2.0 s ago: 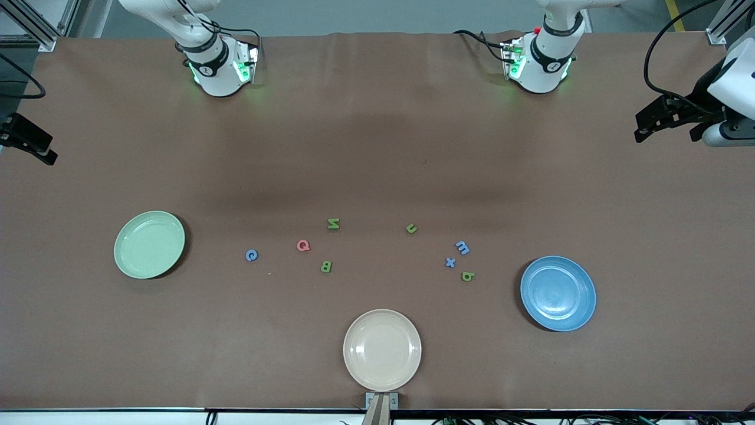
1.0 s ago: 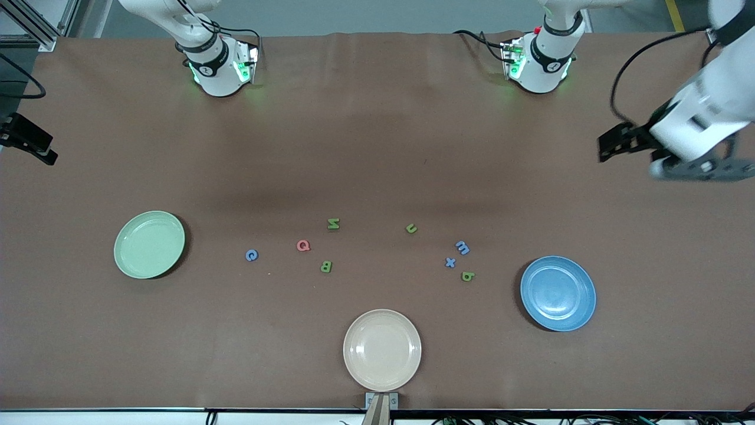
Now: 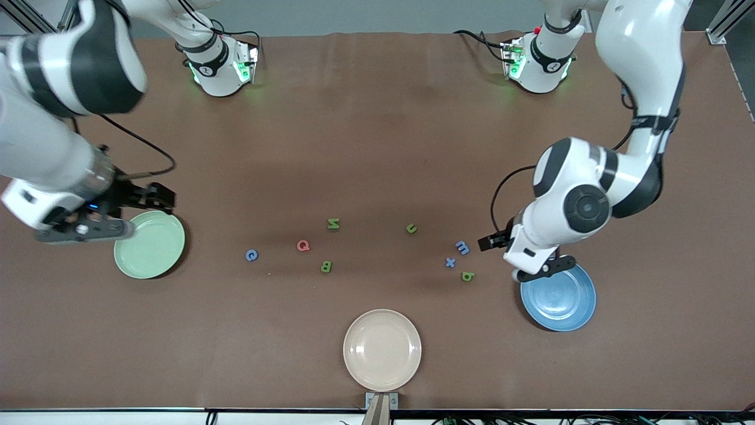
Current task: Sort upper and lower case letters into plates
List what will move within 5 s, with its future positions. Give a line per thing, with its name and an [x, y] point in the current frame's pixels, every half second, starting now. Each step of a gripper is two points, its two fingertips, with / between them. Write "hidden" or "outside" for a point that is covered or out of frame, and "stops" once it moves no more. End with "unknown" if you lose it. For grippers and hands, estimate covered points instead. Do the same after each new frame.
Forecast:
robot's left gripper: [488, 244]/[521, 234] [468, 252]/[498, 237] [464, 259]/[491, 242] [457, 261]/[482, 244] [456, 256]/[480, 240] [457, 254]/[475, 241] [461, 252]/[468, 247] [473, 261]/[480, 256] [510, 272]/[518, 267] [543, 277]/[552, 274] [554, 282]/[563, 279]
robot's right gripper: [121, 214]/[168, 210] [207, 240]/[245, 236] [225, 237]/[258, 234] [233, 246]/[264, 244] [236, 249]/[265, 248] [240, 251]/[263, 250] [243, 252]/[260, 252] [241, 254]/[257, 254] [241, 256]/[257, 256] [245, 257]/[256, 257] [204, 245]/[216, 244]

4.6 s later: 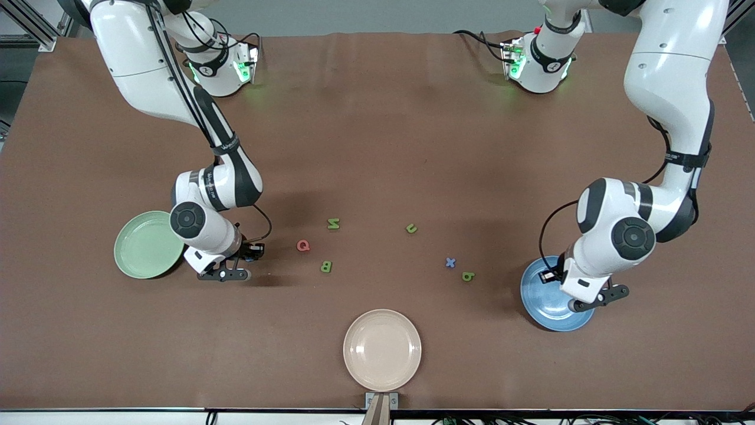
blue letter G: [251, 255] hidden hidden hidden hidden [171, 234] hidden [171, 234] stops
robot's left gripper: [548, 278]/[557, 275] [555, 282]/[564, 280] [562, 288]/[581, 283] [520, 287]/[550, 274] [467, 279]/[488, 257] [470, 286]/[484, 262] [465, 288]/[476, 267] [465, 283]/[470, 273] [478, 283]/[484, 276] [524, 285]/[532, 280] [555, 284]/[563, 280]
robot's right gripper: [245, 256]/[256, 256] [189, 243]/[201, 241] [156, 233]/[167, 231] [162, 232]/[173, 230] [163, 235]/[175, 232] [149, 231]/[177, 227] [204, 228]/[236, 229] [275, 238]/[306, 245] [294, 257]/[324, 264] [306, 261]/[334, 267] [314, 263]/[334, 267]

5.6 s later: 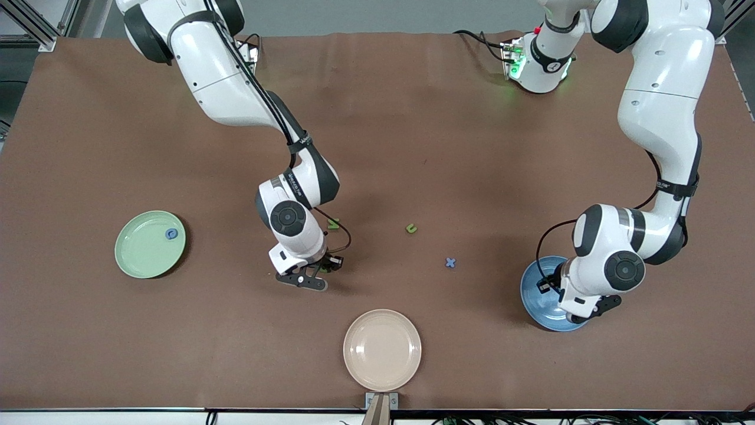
green letter B: [326, 267] [326, 267] hidden hidden hidden hidden hidden hidden [157, 231] stops
blue letter x: [449, 262] [449, 262] hidden hidden hidden hidden hidden hidden hidden hidden [544, 295]
robot's left gripper: [545, 282]/[554, 277] [510, 284]/[533, 269] [443, 263]/[468, 244] [445, 269]/[460, 253] [447, 272]/[460, 257] [443, 268]/[453, 256] [446, 267]/[452, 259] [465, 280]/[472, 272] [531, 293]/[541, 287] [541, 294]/[558, 286] [481, 275]/[511, 261]
robot's right gripper: [319, 266]/[330, 269] [318, 264]/[328, 266] [246, 241]/[256, 242] [166, 233]/[177, 232] [139, 232]/[148, 230] [149, 233]/[158, 231] [138, 239]/[165, 234] [193, 231]/[225, 234] [254, 232]/[283, 243] [281, 242]/[307, 255] [292, 240]/[316, 252]

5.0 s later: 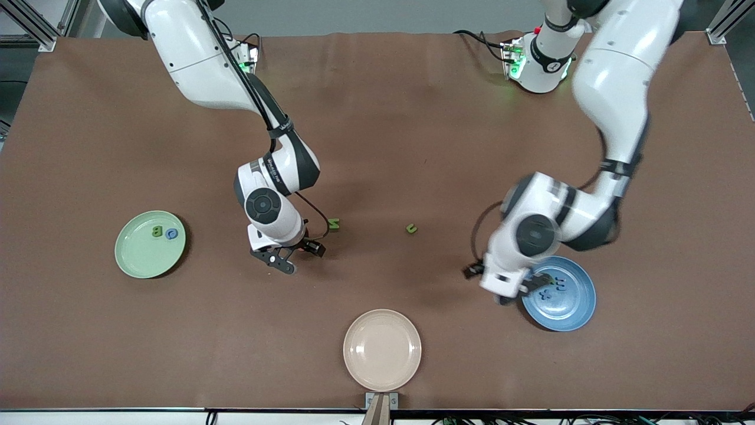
green letter u: [410, 228] hidden hidden hidden hidden hidden hidden hidden hidden [556, 287] [556, 287]
robot's left gripper: [473, 272]/[503, 257] [405, 245]/[433, 229] [402, 243]/[424, 225] [403, 239]/[420, 225] [406, 234]/[412, 229] [418, 251]/[425, 245] [508, 283]/[517, 279] [551, 291]/[567, 284] [569, 291]/[603, 277] [610, 246]/[653, 232] [613, 216]/[659, 207]
robot's right gripper: [293, 240]/[317, 252] [294, 239]/[316, 251] [297, 242]/[314, 250] [299, 243]/[312, 250] [299, 242]/[311, 248] [256, 234]/[271, 239] [154, 238]/[169, 238] [135, 252]/[149, 250] [149, 251]/[163, 250] [146, 249]/[177, 245] [245, 217]/[279, 219]

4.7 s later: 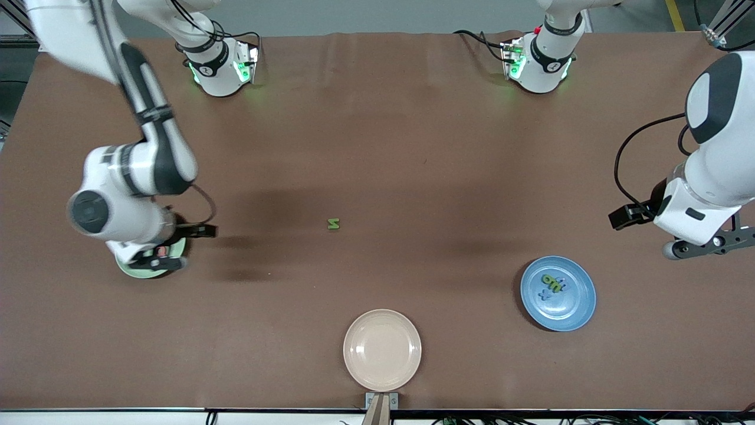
robot's left gripper: [618, 226]/[664, 216] [603, 206]/[650, 200] [606, 200]/[657, 199] [620, 166]/[671, 166] [624, 159]/[674, 159] [629, 164]/[679, 163] [635, 164]/[686, 163] [636, 164]/[687, 163] [629, 169]/[679, 168] [638, 169]/[688, 168] [635, 170]/[685, 169]
robot's right gripper: [180, 234]/[213, 234] [280, 209]/[313, 209] [309, 223]/[340, 220] [314, 227]/[341, 224] [319, 224]/[343, 222] [321, 224]/[342, 222] [324, 225]/[342, 224] [329, 225]/[340, 224] [314, 218]/[326, 217] [197, 220]/[210, 215] [131, 230]/[143, 225]

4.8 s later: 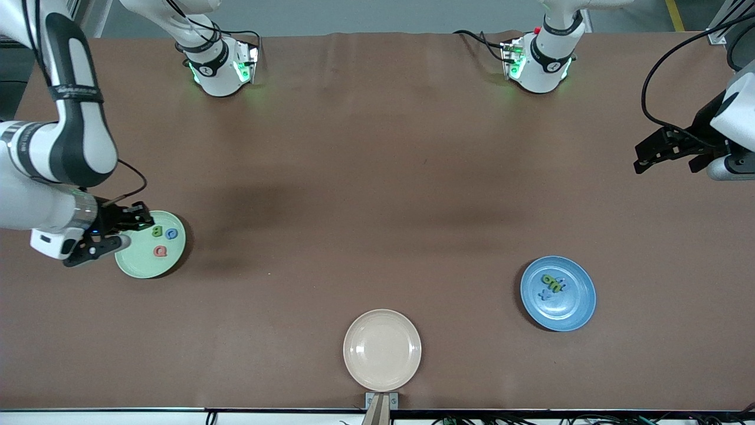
robot's left gripper: [638, 170]/[688, 169] [631, 170]/[681, 170] [620, 169]/[669, 170] [620, 169]/[669, 170] [622, 171]/[670, 171] [622, 158]/[672, 156] [626, 145]/[675, 142] [629, 142]/[678, 139] stops
robot's right gripper: [141, 227]/[153, 221] [136, 237]/[147, 232] [134, 242]/[144, 238] [137, 242]/[147, 238] [121, 238]/[146, 231] [107, 199]/[141, 201] [32, 168]/[74, 174] [5, 166]/[51, 172] outside/[40, 170] stops

